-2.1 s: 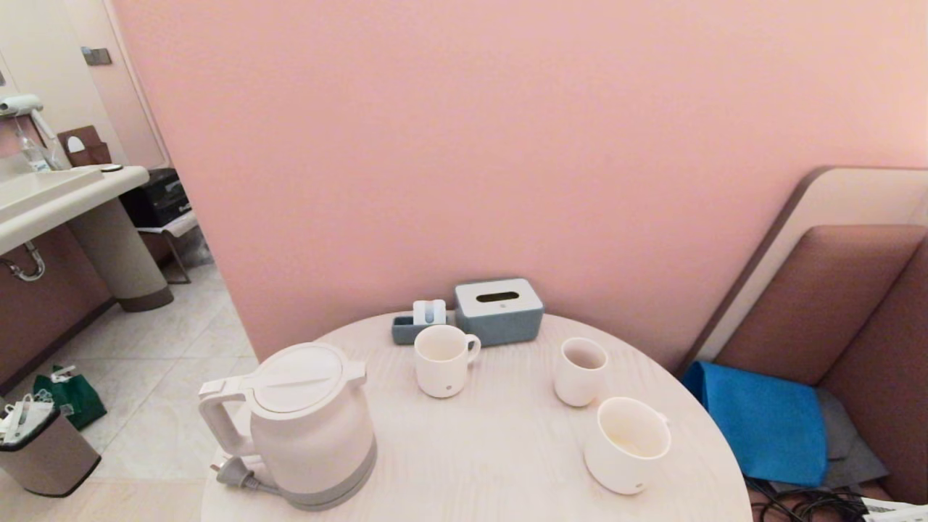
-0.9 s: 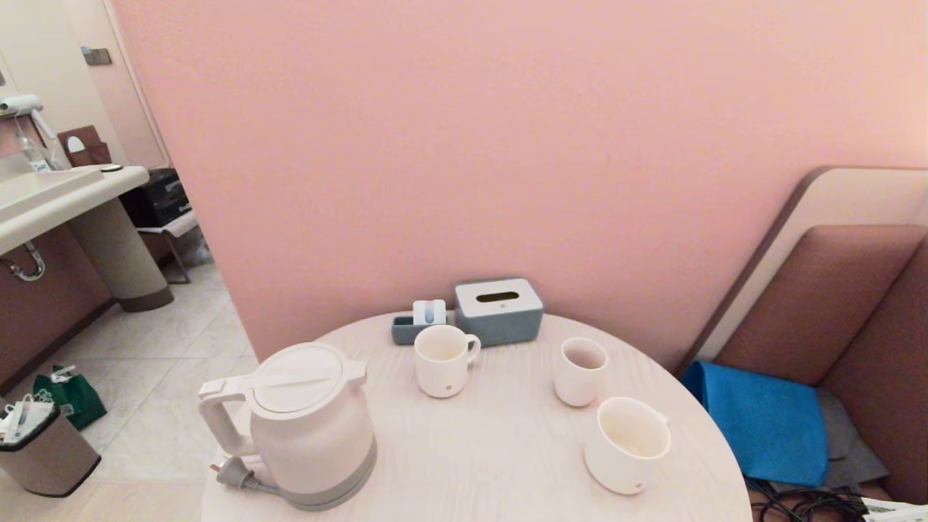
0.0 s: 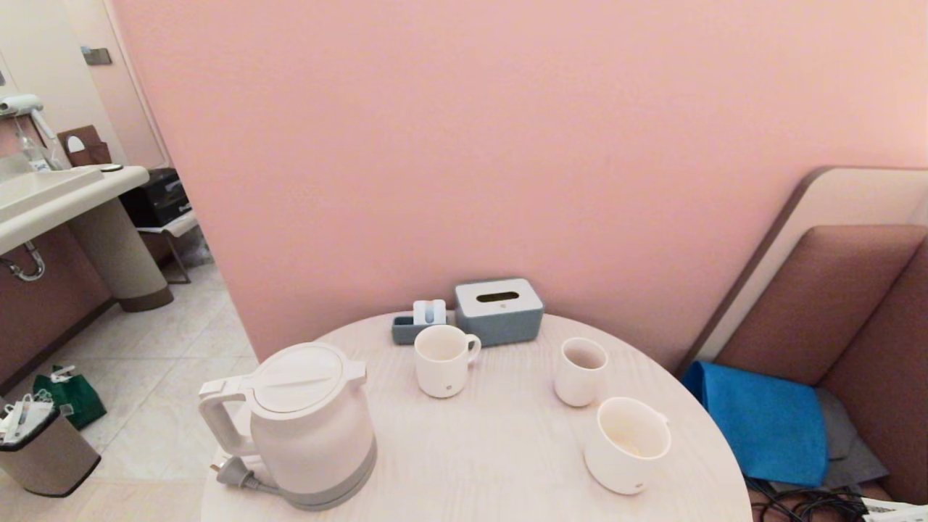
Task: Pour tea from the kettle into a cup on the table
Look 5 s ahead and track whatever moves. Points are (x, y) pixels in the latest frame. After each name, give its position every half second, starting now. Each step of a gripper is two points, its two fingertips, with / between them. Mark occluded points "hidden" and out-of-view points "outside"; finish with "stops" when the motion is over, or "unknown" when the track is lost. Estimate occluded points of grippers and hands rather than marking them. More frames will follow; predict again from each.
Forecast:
robot's left gripper: outside (7, 378)/(11, 377) (147, 432)/(150, 430) (152, 514)/(155, 513) (182, 458)/(185, 458) (189, 447)/(192, 446) (177, 450)/(224, 438) (175, 434)/(240, 421) (182, 422)/(250, 410) (183, 406)/(252, 396) (199, 418)/(265, 409)

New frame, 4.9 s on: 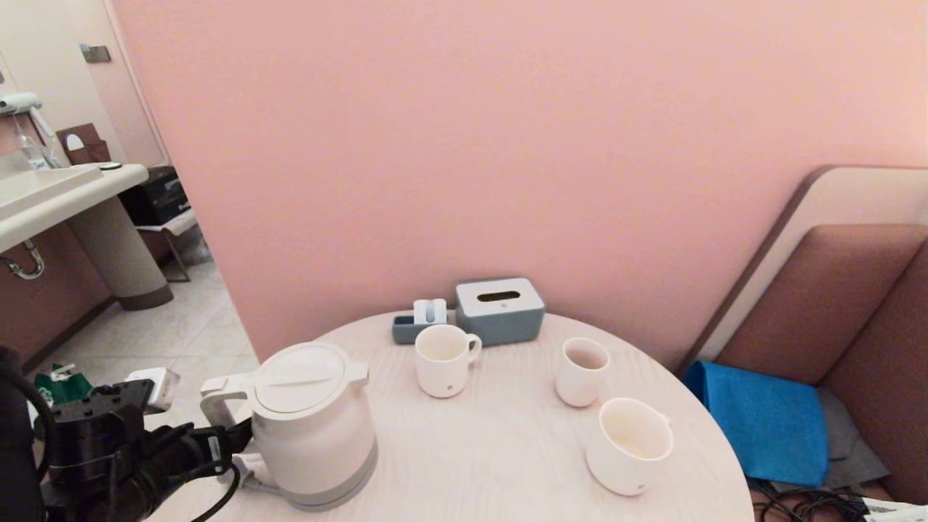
white electric kettle: (306, 425) (307, 425) (307, 425) (307, 424) (300, 423) (300, 423) (298, 404) (296, 381) (312, 344) (356, 322) (417, 319)
robot's left gripper: (198, 419)/(264, 410) (197, 408)/(263, 400) (194, 394)/(261, 385) (196, 389)/(263, 380) (223, 388)/(239, 386) (225, 385)/(237, 384) (226, 356)/(238, 355) (220, 333)/(234, 332) (226, 293)/(239, 291) (272, 251)/(287, 250) (335, 238)/(350, 239)

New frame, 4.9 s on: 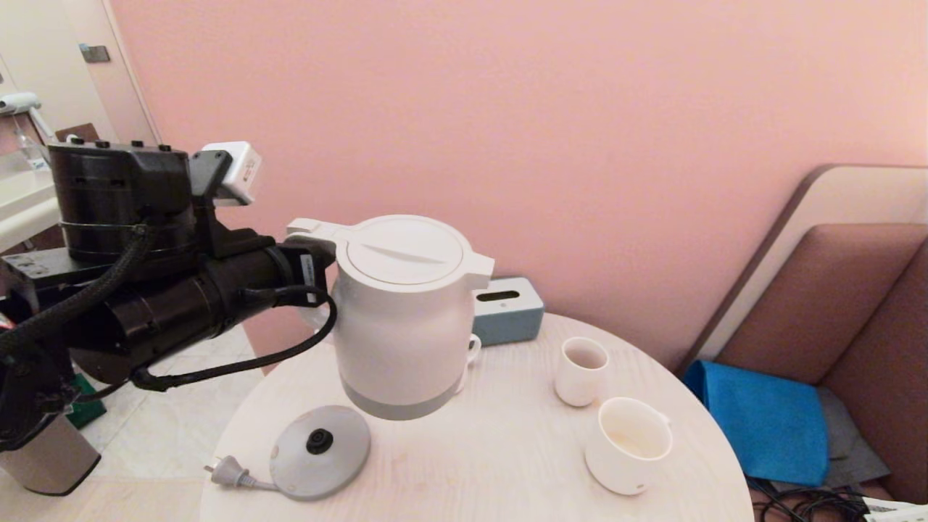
white electric kettle: (400, 313) (463, 334) (506, 370) (532, 382) (539, 370) (541, 362) (546, 358) (546, 355) (544, 353) (551, 353) (561, 355)
robot's left gripper: (317, 238)/(332, 238) (384, 254)/(399, 255) (433, 285)/(448, 287) (465, 296)/(480, 299) (473, 283)/(487, 288) (485, 272)/(499, 278) (500, 261)/(513, 268) (506, 264)/(519, 272) (510, 260)/(522, 268) (521, 248)/(533, 256) (532, 254)/(543, 263)

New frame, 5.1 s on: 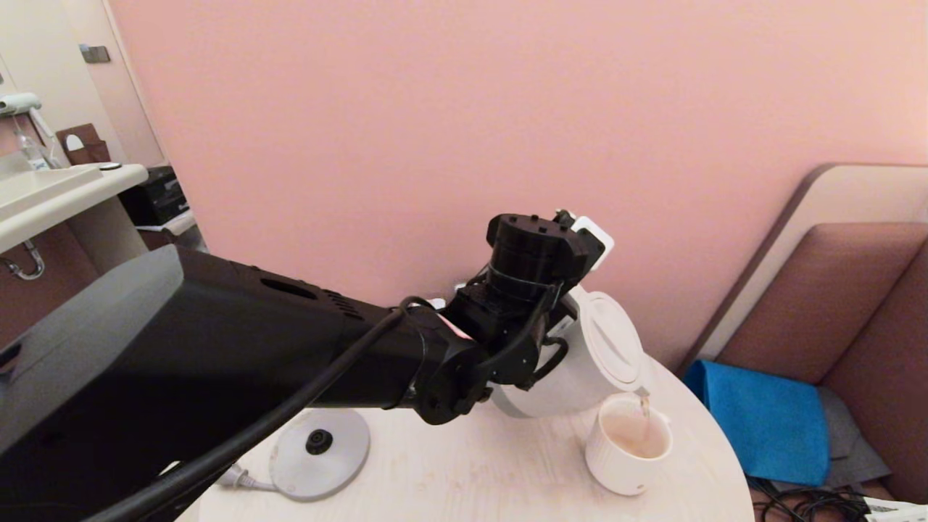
white electric kettle: (564, 355) (563, 362) (561, 362) (559, 362) (559, 362) (558, 362) (558, 363) (561, 365) (565, 371) (541, 386) (504, 381)
robot's left gripper: (535, 255)/(547, 265) (537, 262)/(548, 272) (538, 260)/(548, 271) (540, 260)/(550, 271) (542, 261)/(552, 272) (543, 262)/(552, 273) (544, 261)/(553, 272) (544, 263)/(553, 274) (539, 272)/(549, 282) (499, 289)/(512, 297) (451, 299)/(465, 303)

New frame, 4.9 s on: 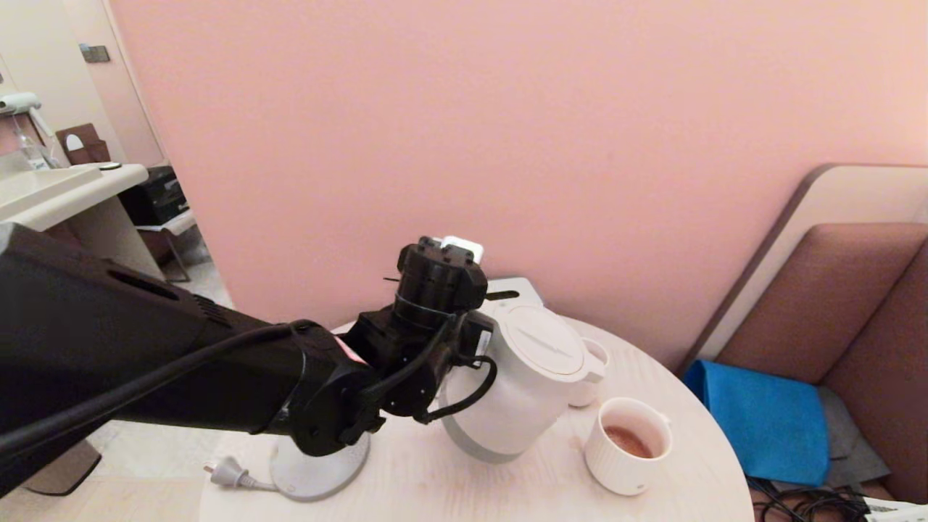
white electric kettle: (510, 380) (464, 390) (368, 365) (324, 376) (303, 402) (302, 408) stops
robot's left gripper: (456, 297)/(469, 301) (404, 316)/(419, 318) (287, 312)/(302, 311) (236, 334)/(251, 332) (213, 355)/(228, 351) (211, 371)/(227, 367) (219, 378)/(233, 375) (219, 400)/(234, 397) (219, 400)/(234, 397) (208, 403)/(247, 394) (192, 408)/(255, 395)

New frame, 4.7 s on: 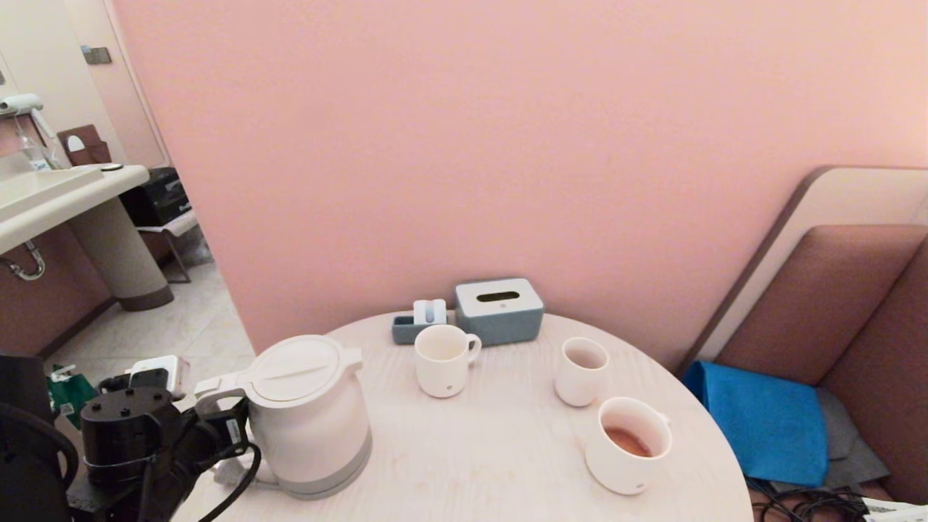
robot's left gripper: (202, 403)/(251, 392) (187, 413)/(255, 399) (176, 409)/(252, 392) (158, 403)/(241, 384) (142, 404)/(231, 385) (97, 390)/(202, 382) outside/(58, 433) outside outside outside outside

